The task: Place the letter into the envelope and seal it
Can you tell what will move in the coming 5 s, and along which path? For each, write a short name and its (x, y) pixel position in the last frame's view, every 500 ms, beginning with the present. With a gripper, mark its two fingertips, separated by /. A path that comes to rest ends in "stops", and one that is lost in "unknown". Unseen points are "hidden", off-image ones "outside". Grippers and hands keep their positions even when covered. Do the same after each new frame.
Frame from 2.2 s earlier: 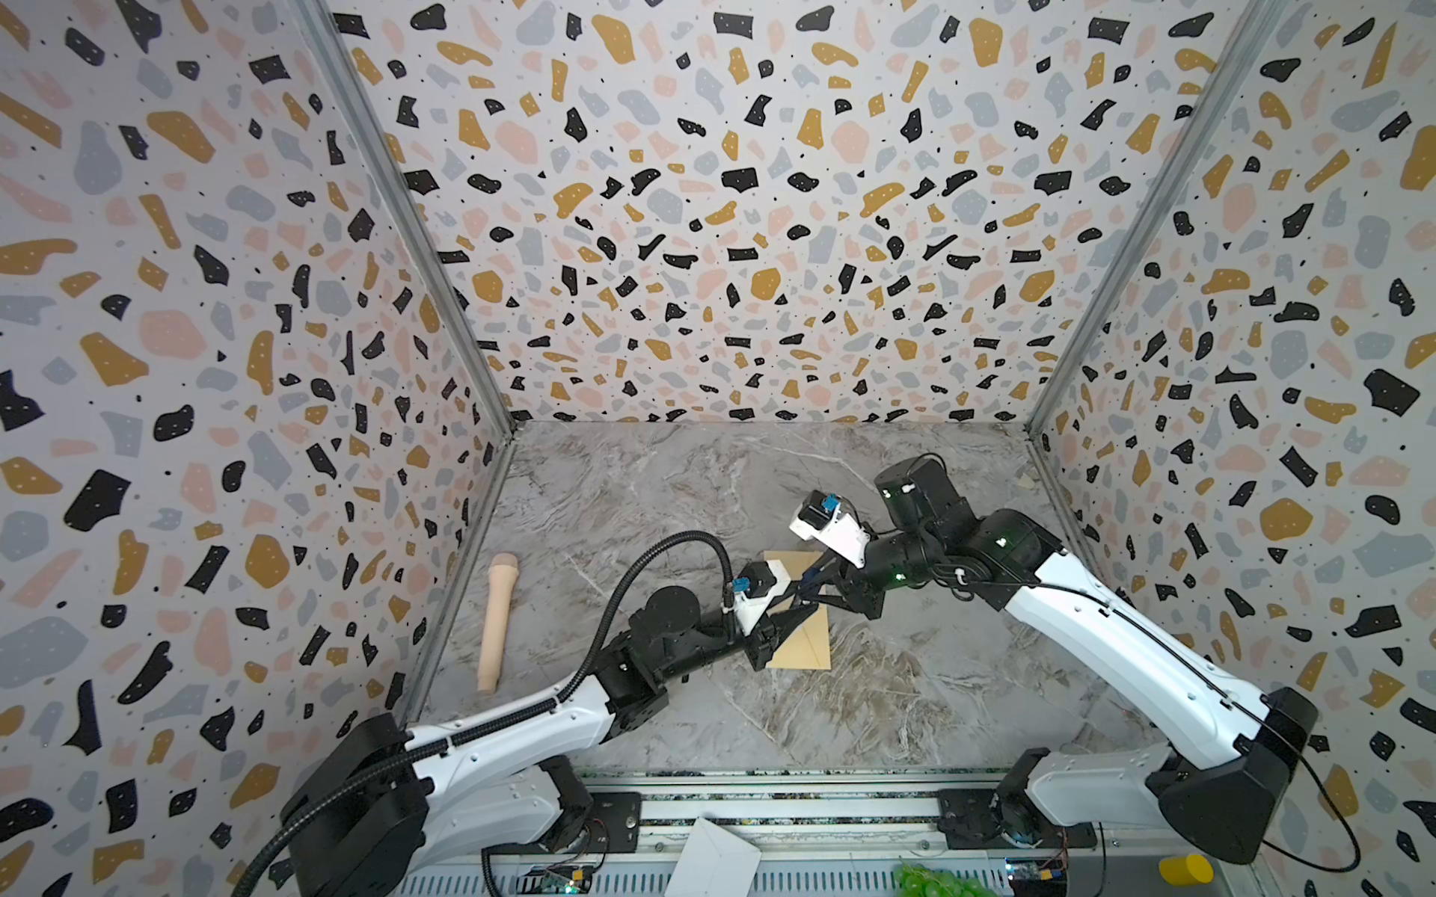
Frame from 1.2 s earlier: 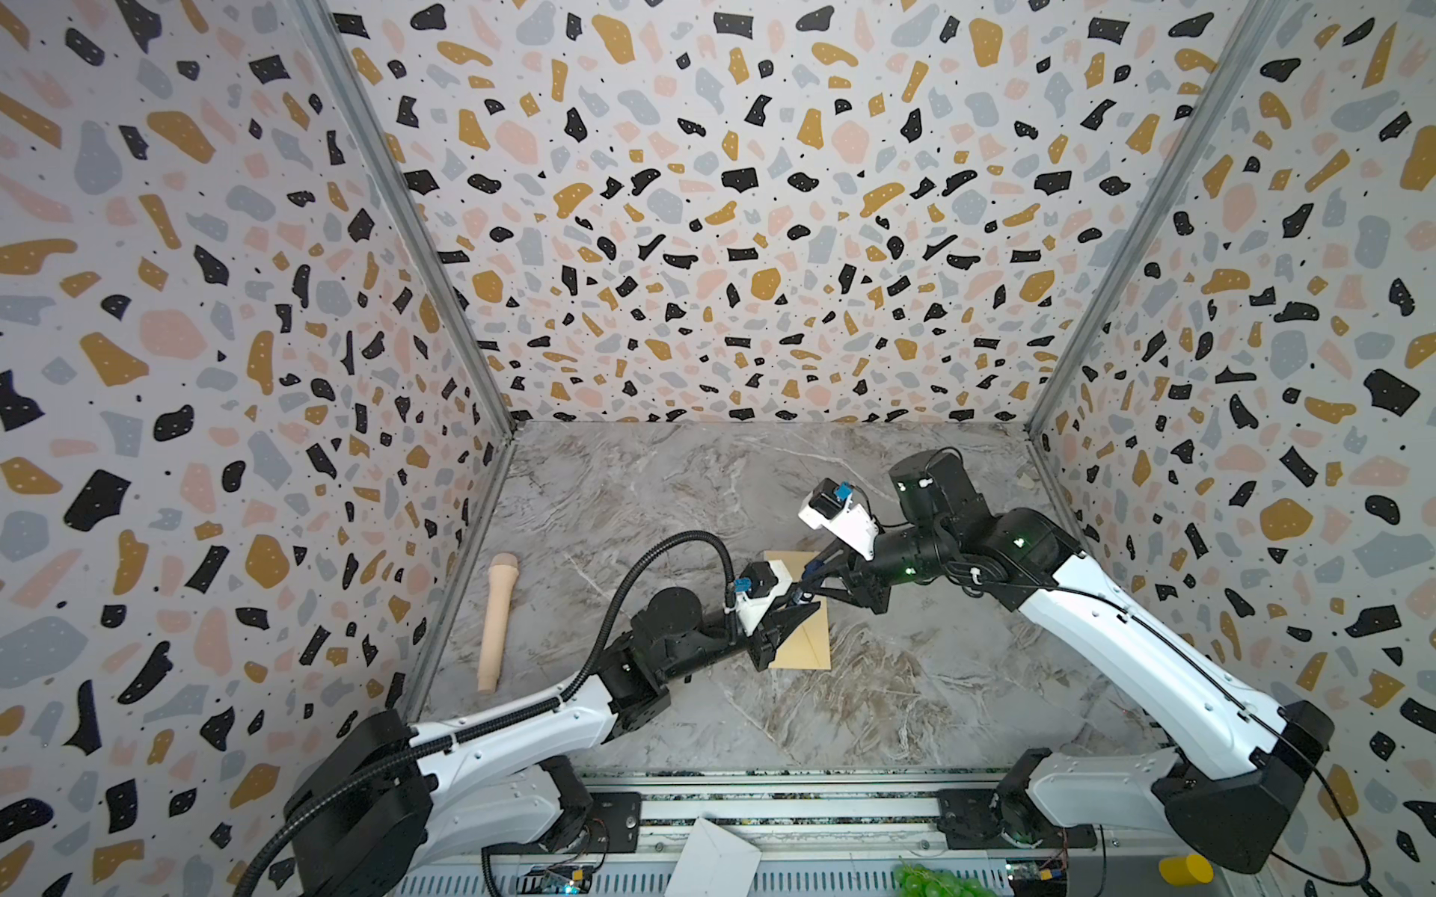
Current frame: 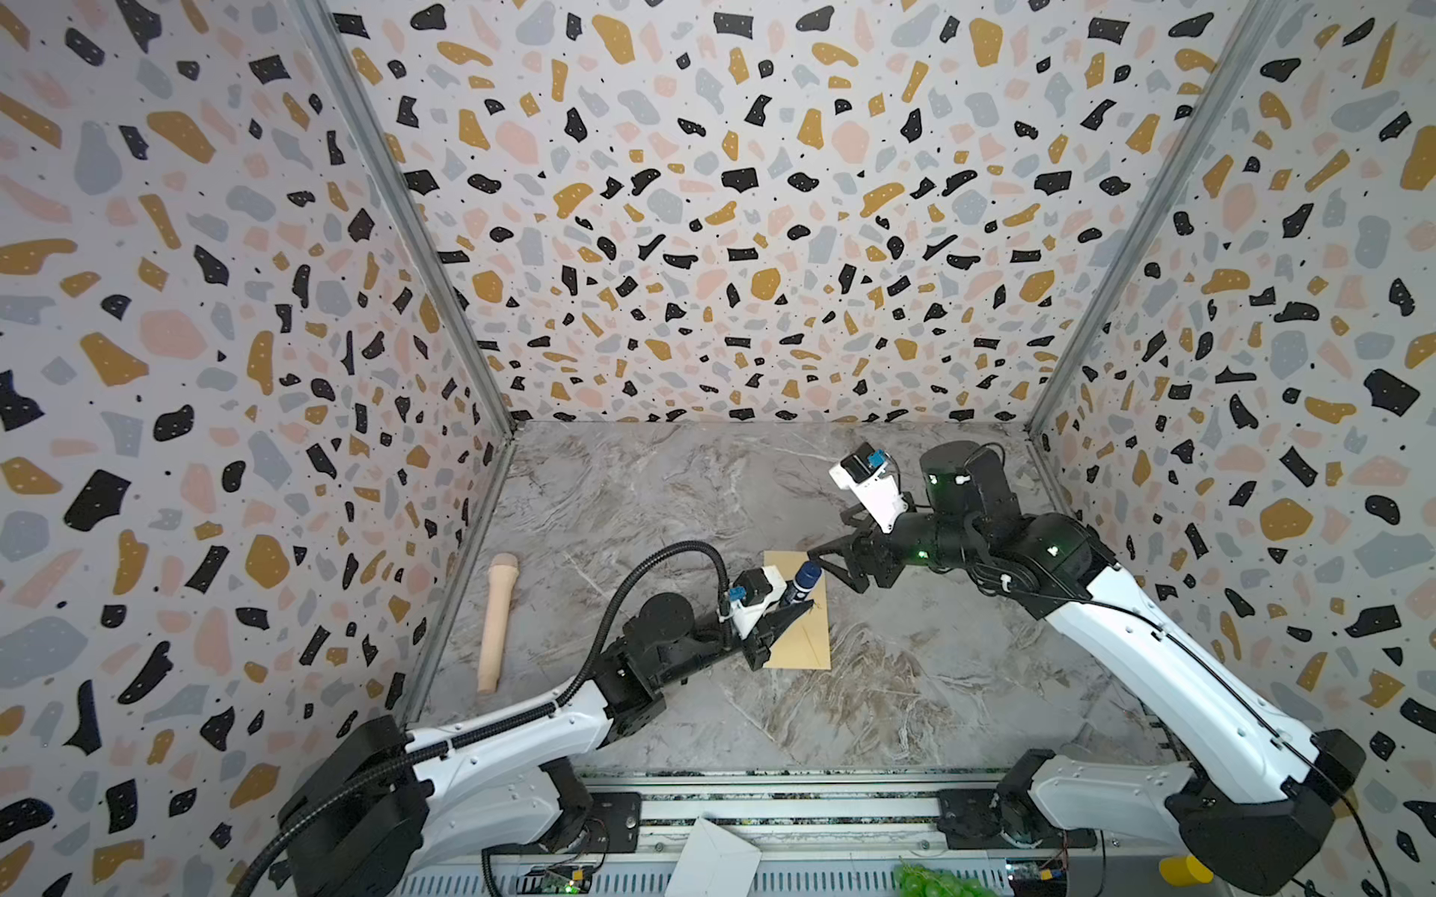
blue and white glue stick: (797, 590) (792, 599) (782, 613) (777, 616) (796, 613) (803, 623) (795, 618) (777, 602) (773, 592) (786, 595) (796, 617)
robot's left gripper: (802, 587)/(810, 601) (797, 594)/(805, 607) (786, 606)/(794, 619) (783, 609)/(791, 622) (810, 602)/(815, 618) (812, 621)/(815, 637) (813, 623)/(816, 639) (790, 595)/(797, 609) (764, 581)/(772, 593) (803, 593)/(807, 607) (810, 614)/(813, 630)
robot's right gripper: (808, 552)/(838, 518) (802, 569)/(829, 535) (794, 590)/(819, 558) (787, 592)/(809, 561) (828, 597)/(838, 550) (826, 638)/(826, 593) (819, 630)/(819, 612) (792, 595)/(799, 582) (759, 577)/(775, 569) (828, 605)/(841, 544) (812, 630)/(808, 582)

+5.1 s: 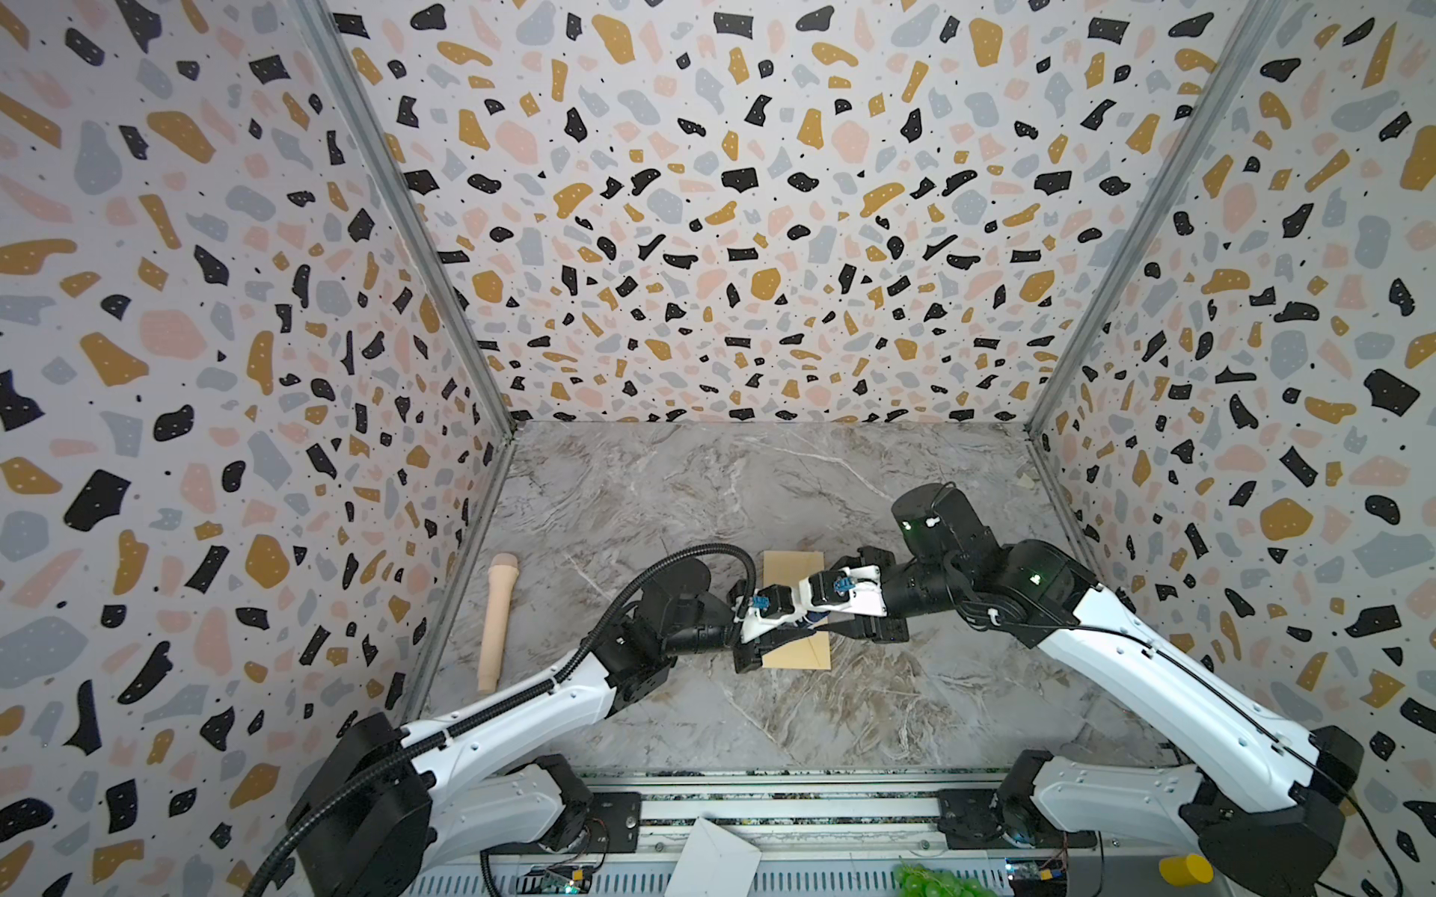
blue and white glue stick: (799, 623) (799, 621) (776, 584) (765, 575) (794, 592) (803, 621) (800, 614) (783, 580) (763, 563) (773, 565) (791, 588)
robot's left gripper: (810, 614)/(813, 630) (809, 612)/(812, 627) (780, 566)/(788, 578) (762, 563)/(771, 574) (809, 592)/(812, 608) (815, 618)/(816, 634) (814, 617)/(816, 632) (782, 560)/(790, 573) (758, 554)/(768, 564) (778, 555)/(787, 567) (807, 590)/(812, 604)
robot's right gripper: (812, 624)/(809, 587) (811, 612)/(810, 595) (782, 555)/(792, 548) (758, 552)/(777, 549) (837, 605)/(852, 536) (819, 634)/(817, 589) (816, 619)/(816, 602) (781, 556)/(791, 548) (758, 541)/(771, 542) (838, 512)/(865, 496) (807, 585)/(815, 548)

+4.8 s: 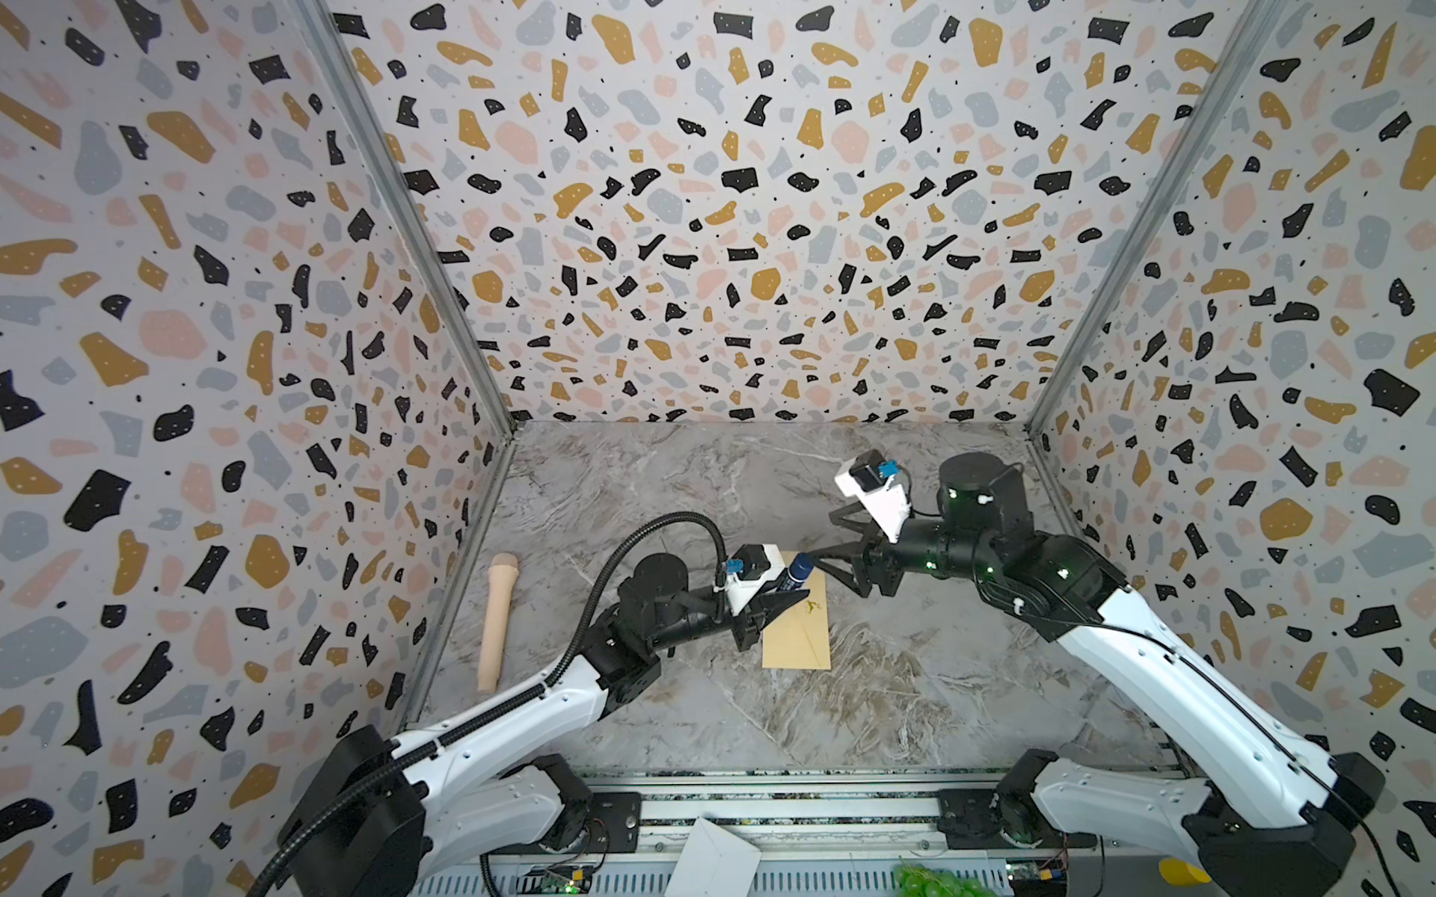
blue and white glue stick: (788, 581) (797, 599) (795, 597) (767, 562) (749, 545) (729, 527) (716, 520) hidden hidden (717, 590) (714, 590)
robot's left gripper: (799, 576)/(805, 590) (810, 598)/(813, 613) (809, 597)/(813, 613) (776, 550)/(785, 561) (756, 540)/(767, 549) (729, 530)/(742, 534) (707, 572)/(719, 573) (711, 589)/(722, 590) (709, 591)/(731, 592) (638, 503)/(698, 495) (536, 591)/(597, 571)
robot's right gripper: (809, 552)/(830, 517) (808, 598)/(810, 561) (802, 591)/(803, 576) (767, 535)/(778, 532) (756, 532)/(784, 527) (858, 517)/(904, 500) (877, 526)/(923, 515) (883, 529)/(928, 520) (891, 530)/(936, 523) (915, 522)/(972, 519) (947, 557)/(1005, 563)

